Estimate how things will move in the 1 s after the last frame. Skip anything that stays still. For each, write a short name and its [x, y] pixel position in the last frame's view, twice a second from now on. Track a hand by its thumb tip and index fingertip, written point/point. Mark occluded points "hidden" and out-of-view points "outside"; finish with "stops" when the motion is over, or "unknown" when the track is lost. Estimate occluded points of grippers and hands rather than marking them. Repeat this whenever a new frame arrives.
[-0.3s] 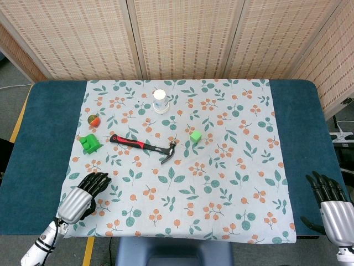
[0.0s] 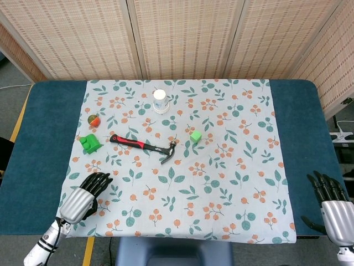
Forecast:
left robot hand: [96, 199]/[113, 179] [102, 196]/[116, 176] [103, 195]/[117, 175]

